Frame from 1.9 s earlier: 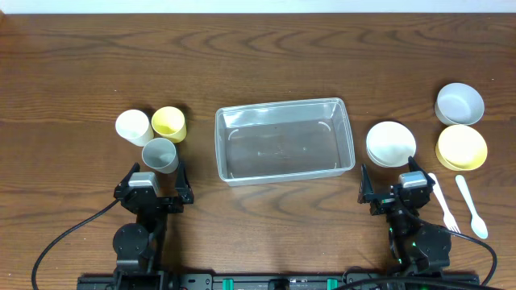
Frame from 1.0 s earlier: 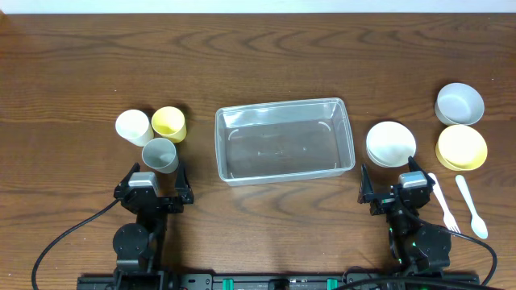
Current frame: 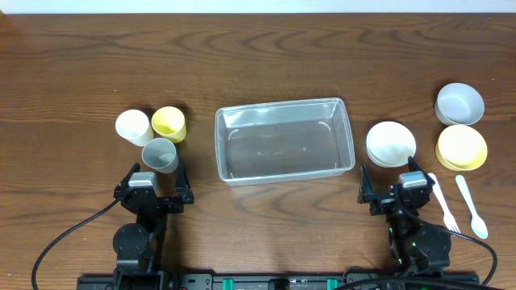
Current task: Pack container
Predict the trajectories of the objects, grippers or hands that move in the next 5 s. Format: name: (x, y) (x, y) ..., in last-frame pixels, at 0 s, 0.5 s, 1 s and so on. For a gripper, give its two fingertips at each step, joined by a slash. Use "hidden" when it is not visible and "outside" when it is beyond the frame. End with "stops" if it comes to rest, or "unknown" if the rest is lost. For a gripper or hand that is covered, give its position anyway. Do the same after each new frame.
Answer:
clear plastic container: (285, 141) (285, 141) (285, 141) (285, 141) (285, 141) (278, 142) (268, 143) stops
robot's left gripper: (139, 165)/(181, 163) (146, 171)/(185, 167) (138, 184)/(181, 173) (129, 179)/(174, 166) (129, 179)/(174, 166) (129, 179)/(174, 166) (129, 179)/(174, 166) (128, 166)/(174, 156) (141, 151)/(182, 146) (153, 157)/(190, 153) (168, 159)/(176, 158)
robot's right gripper: (362, 165)/(406, 158) (361, 164)/(402, 157) (368, 152)/(413, 147) (364, 139)/(391, 136) (373, 144)/(373, 144) (347, 148)/(349, 148) (338, 148)/(347, 147) (368, 130)/(387, 130) (381, 131)/(411, 132) (378, 135)/(408, 136) (378, 136)/(409, 137)

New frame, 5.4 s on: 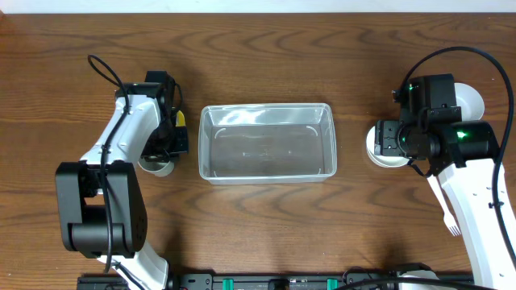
grey cup: (156, 159) (155, 162) hidden hidden hidden hidden (227, 129) stops
robot's left gripper: (171, 161)/(172, 161) (171, 164)/(172, 164) (189, 129)/(190, 130) (231, 125)/(232, 125) (235, 136)/(235, 137) (226, 135)/(245, 143) (214, 117)/(244, 130) (156, 97)/(194, 96) (166, 117)/(199, 114) (172, 119)/(194, 117) (176, 125)/(193, 124)
robot's right gripper: (378, 136)/(409, 137) (377, 136)/(409, 137) (377, 136)/(409, 137) (395, 131)/(427, 144) (402, 135)/(434, 149) (402, 136)/(434, 151) (401, 137)/(434, 151) (401, 137)/(434, 150) (401, 138)/(434, 151) stops

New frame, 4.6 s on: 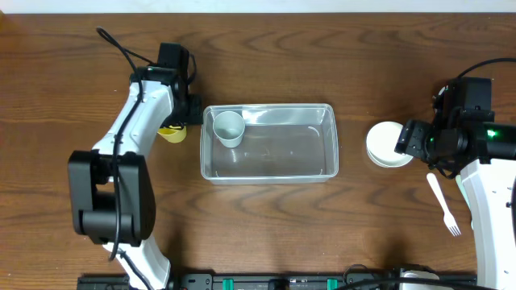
grey cup: (229, 129) (230, 129) (230, 129) (230, 129) (229, 129) (226, 129) (224, 129) (218, 128) stops
yellow cup: (169, 124) (169, 124) (169, 127) (169, 129) hidden hidden hidden hidden hidden (251, 128) (251, 128)
robot's left gripper: (173, 121)/(195, 119) (178, 126)/(191, 125) (184, 127)/(185, 127) (180, 128)/(181, 128) (220, 95)/(221, 95) (276, 129)/(276, 130) (270, 138)/(271, 139) (256, 131)/(265, 139) (252, 127)/(270, 142) (243, 111)/(267, 131) (128, 104)/(178, 109)

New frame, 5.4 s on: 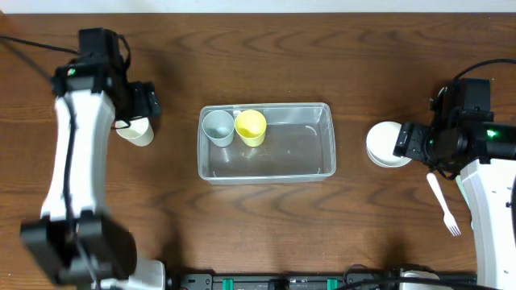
white cup: (135, 127) (135, 130) (137, 134) (137, 138) hidden hidden hidden (218, 160) stops
robot's left gripper: (110, 119)/(152, 109) (134, 136)/(169, 128) (149, 136)/(158, 134) (153, 136)/(154, 136) (161, 120)/(162, 120) (224, 144)/(225, 145) (231, 159)/(232, 159) (233, 165)/(234, 166) (226, 163)/(235, 167) (224, 149)/(243, 157) (153, 122)/(201, 128)

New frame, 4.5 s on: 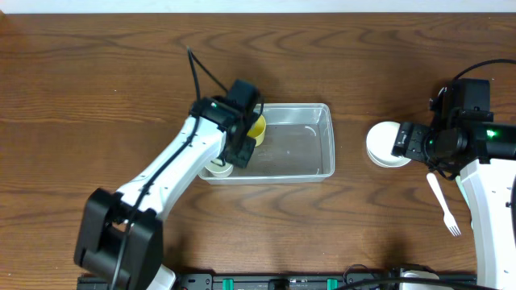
white bowl: (391, 144) (391, 144) (391, 144) (391, 144) (391, 144) (391, 144) (394, 145) (397, 147) (397, 146) (387, 116) hidden
robot's left gripper: (224, 149)/(243, 157) (153, 122)/(201, 128) (104, 139)/(151, 123) (118, 143)/(161, 128) stops
robot's right gripper: (396, 144)/(437, 157) (393, 142)/(437, 155) (369, 138)/(411, 136) (352, 137)/(391, 131) (353, 144)/(388, 142) (360, 145)/(382, 145) (370, 147)/(374, 147) (372, 148)/(372, 148) (372, 146)/(372, 146) (361, 112)/(361, 112) (304, 125)/(304, 125)

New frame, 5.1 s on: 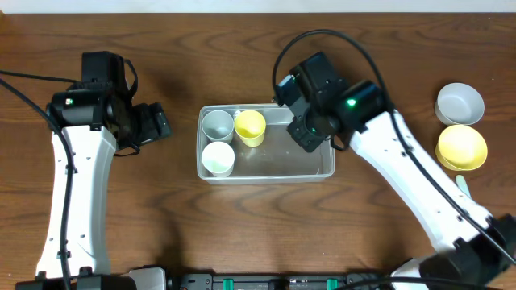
white bowl: hidden (307, 130) (303, 134) (299, 139) stops
robot's right gripper: (302, 128)/(302, 128) (294, 143)/(294, 143) (289, 151)/(298, 141) (292, 139)/(303, 131) (418, 72)/(464, 84) (431, 129)/(468, 146) (421, 138)/(452, 152) (417, 143)/(447, 156) (423, 148)/(438, 154) (430, 150)/(432, 151) (431, 145)/(431, 145)

